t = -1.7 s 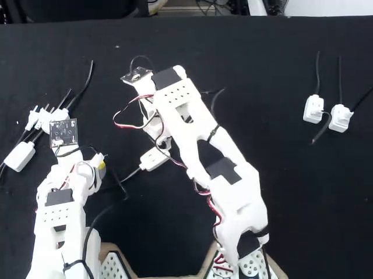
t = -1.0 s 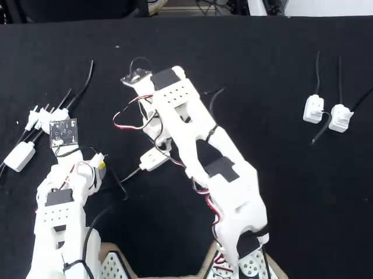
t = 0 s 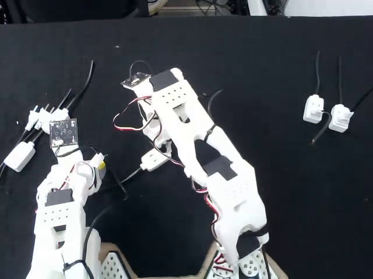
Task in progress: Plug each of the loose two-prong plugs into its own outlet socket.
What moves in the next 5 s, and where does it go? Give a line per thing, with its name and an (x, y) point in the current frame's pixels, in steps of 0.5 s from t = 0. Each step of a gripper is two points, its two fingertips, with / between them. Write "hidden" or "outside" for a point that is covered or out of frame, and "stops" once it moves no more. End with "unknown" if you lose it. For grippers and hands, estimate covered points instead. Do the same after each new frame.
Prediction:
white two-prong plug: (167, 146) (167, 146) (167, 146) (167, 146) (167, 147) (168, 147) (167, 146) (168, 146) (177, 149) (186, 153) hidden
right gripper: (164, 148)/(173, 144) (164, 148)/(172, 144) (163, 148)/(172, 144) (163, 148)/(172, 144) (164, 149)/(172, 144) (164, 149)/(173, 144) (164, 148)/(172, 143) (164, 148)/(173, 143) (173, 151)/(182, 147) (182, 155)/(191, 150) (205, 156)/(213, 152)

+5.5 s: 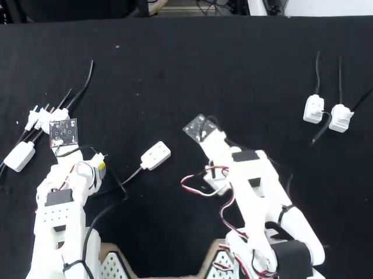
left gripper: (75, 170)/(101, 171) (75, 170)/(101, 171) (75, 170)/(101, 171) (75, 170)/(101, 171) (75, 170)/(101, 171) (75, 170)/(101, 171) (75, 170)/(101, 171) (75, 170)/(101, 171) (75, 170)/(101, 171) (75, 170)/(101, 171) (82, 159)/(109, 161)
right gripper: (219, 170)/(226, 165) (224, 172)/(232, 167) (225, 172)/(233, 167) (225, 169)/(233, 163) (224, 166)/(232, 160) (225, 165)/(233, 160) (224, 164)/(231, 158) (221, 161)/(228, 156) (209, 160)/(216, 154) (197, 158)/(204, 152) (184, 159)/(192, 153)

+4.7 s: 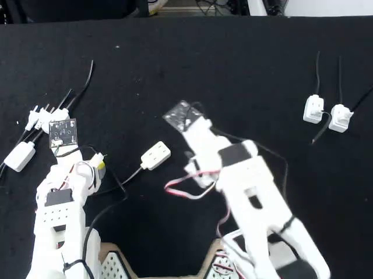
white two-prong plug: hidden hidden hidden (159, 159) (155, 160) (151, 161) (148, 161) hidden hidden hidden (155, 164)
left gripper: (75, 170)/(101, 171) (87, 152)/(115, 154) (100, 135)/(129, 136) (110, 122)/(140, 123) (110, 123)/(139, 122) (110, 124)/(139, 121) (112, 126)/(141, 123) (122, 132)/(150, 134) stops
right gripper: (192, 158)/(199, 152) (179, 160)/(187, 154) (167, 163)/(174, 155) (157, 165)/(164, 157) (152, 165)/(159, 157) (148, 165)/(155, 158) (145, 166)/(152, 158) (146, 165)/(153, 157) (147, 165)/(154, 157) stops

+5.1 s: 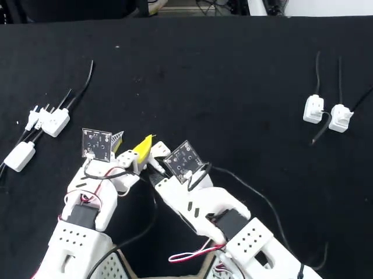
white two-prong plug: (155, 164) (155, 164) (159, 161) (158, 162) (154, 164) (152, 165) (154, 165) (154, 164) (154, 164) (164, 161) (176, 151)
left gripper: (124, 131)/(152, 135) (124, 131)/(153, 135) (125, 131)/(153, 135) (121, 132)/(150, 134) (117, 133)/(145, 134) (115, 133)/(143, 134) (117, 132)/(146, 134) (118, 132)/(146, 134) (117, 131)/(146, 133) (114, 133)/(142, 133) (101, 134)/(129, 129)
right gripper: (149, 167)/(157, 159) (150, 167)/(157, 159) (154, 163)/(162, 155) (151, 164)/(160, 156) (147, 166)/(156, 158) (145, 167)/(154, 159) (146, 166)/(154, 158) (146, 166)/(154, 158) (147, 166)/(155, 158) (157, 162)/(167, 155) (170, 153)/(180, 147)

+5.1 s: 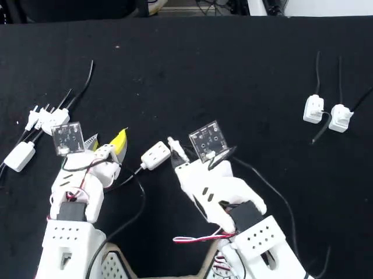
white outlet socket with black cord: (156, 156) (156, 156) (159, 160) (164, 168) (169, 176) stops
white two-prong plug: (178, 149) (177, 152) hidden hidden hidden hidden hidden hidden (190, 167) (188, 170) (185, 174)
left gripper: (98, 134)/(126, 128) (100, 143)/(128, 143) (98, 149)/(125, 152) (92, 154)/(119, 157) (86, 158)/(112, 161) (83, 168)/(109, 170) (80, 176)/(105, 177) stops
right gripper: (173, 152)/(182, 146) (174, 156)/(182, 150) (182, 156)/(191, 150) (196, 153)/(205, 148) (209, 149)/(219, 146) (200, 152)/(209, 148) (191, 157)/(200, 151) (188, 164)/(197, 159) (186, 167)/(195, 163) (183, 171)/(192, 167) (180, 175)/(189, 171)

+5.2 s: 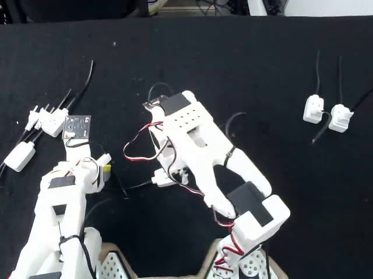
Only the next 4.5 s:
white two-prong plug: (184, 176) (181, 173) (177, 169) (177, 171) (177, 170) (177, 168) (175, 169) (175, 170) (181, 166) (188, 161)
right gripper: (179, 177)/(188, 173) (176, 173)/(185, 169) (172, 168)/(181, 164) (173, 170)/(182, 166) (172, 169)/(182, 165) (172, 168)/(181, 164) (170, 170)/(179, 166) (170, 172)/(179, 168) (176, 168)/(185, 164) (183, 162)/(193, 159)

